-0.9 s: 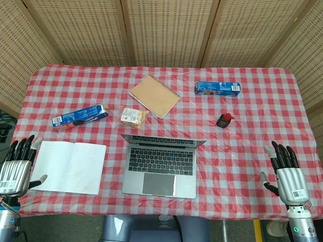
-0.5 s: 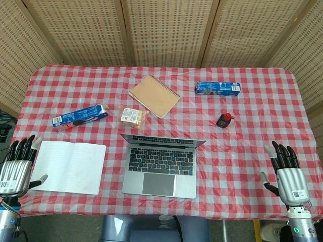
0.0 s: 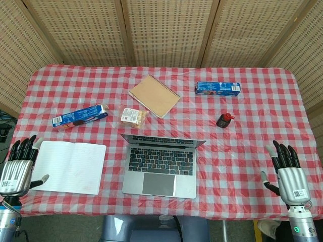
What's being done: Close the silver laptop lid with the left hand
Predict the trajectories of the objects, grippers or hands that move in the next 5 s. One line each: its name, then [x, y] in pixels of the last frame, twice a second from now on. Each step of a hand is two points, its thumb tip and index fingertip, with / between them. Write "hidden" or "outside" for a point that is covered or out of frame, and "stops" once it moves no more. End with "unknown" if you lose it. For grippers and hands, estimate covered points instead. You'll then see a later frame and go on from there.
left robot hand: [48, 175]/[42, 138] [63, 170]/[65, 136] [85, 156]/[101, 129] [113, 143]/[134, 122] [134, 143]/[152, 125] [148, 145]/[161, 134] [151, 150]/[161, 146] [149, 164]/[158, 161] [143, 177]/[151, 173] [140, 186]/[149, 181] [137, 190]/[145, 186]
right robot hand: [263, 172]/[267, 146] [265, 171]/[270, 145] [269, 170]/[275, 143] [273, 168]/[280, 141] [276, 167]/[284, 141] [278, 166]/[286, 140] [277, 166]/[285, 140] [277, 166]/[284, 140] [277, 166]/[285, 141] [278, 166]/[286, 141] [279, 166]/[287, 140]

